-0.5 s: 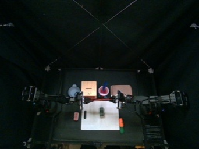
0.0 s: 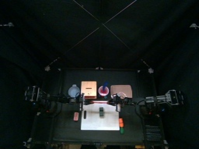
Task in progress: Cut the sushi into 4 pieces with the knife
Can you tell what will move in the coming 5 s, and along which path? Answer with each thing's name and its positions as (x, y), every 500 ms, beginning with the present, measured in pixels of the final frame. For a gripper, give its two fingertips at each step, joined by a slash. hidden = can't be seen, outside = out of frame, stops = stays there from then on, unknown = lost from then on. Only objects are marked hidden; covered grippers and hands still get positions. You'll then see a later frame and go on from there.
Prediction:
red knife: (100, 102) (101, 104) (101, 107) (101, 109) (102, 109) (102, 110) (102, 109) (102, 108) (102, 109) (102, 111) (103, 112)
sushi piece: (101, 109) (101, 109) (101, 109) (101, 108) (101, 107) (101, 106) (101, 105) stops
left gripper: (93, 101)/(93, 103) (94, 104)/(94, 105) (95, 107)/(95, 108) (96, 108)/(96, 109) (96, 109)/(96, 110) (97, 109)/(97, 110) (97, 108)/(97, 110) (96, 108)/(96, 109) (97, 109)/(97, 110) (97, 111)/(97, 112) (97, 112)/(97, 113)
right gripper: (106, 102)/(106, 103) (107, 104)/(107, 105) (107, 106)/(107, 108) (108, 108)/(108, 109) (108, 108)/(108, 109) (109, 109)/(109, 110) (109, 108)/(109, 109) (109, 108)/(109, 109) (109, 109)/(109, 110) (109, 111)/(109, 112) (109, 111)/(109, 112)

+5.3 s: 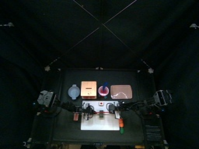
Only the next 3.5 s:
red knife: (103, 113) (102, 113) (102, 111) (102, 110) (102, 114) (102, 116) (102, 116) (102, 117)
sushi piece: (101, 112) (101, 111) (101, 109) (101, 107) stops
left gripper: (97, 112)/(97, 114) (97, 113)/(97, 114) (97, 110)/(97, 112) (96, 110)/(96, 111) (96, 113)/(96, 114) (97, 115)/(97, 116) (97, 115)/(97, 117) (97, 117)/(97, 118)
right gripper: (109, 112)/(109, 113) (109, 112)/(109, 113) (108, 110)/(108, 111) (108, 110)/(108, 111) (108, 113)/(108, 114) (109, 115)/(109, 116) (108, 115)/(108, 116) (108, 116)/(108, 118)

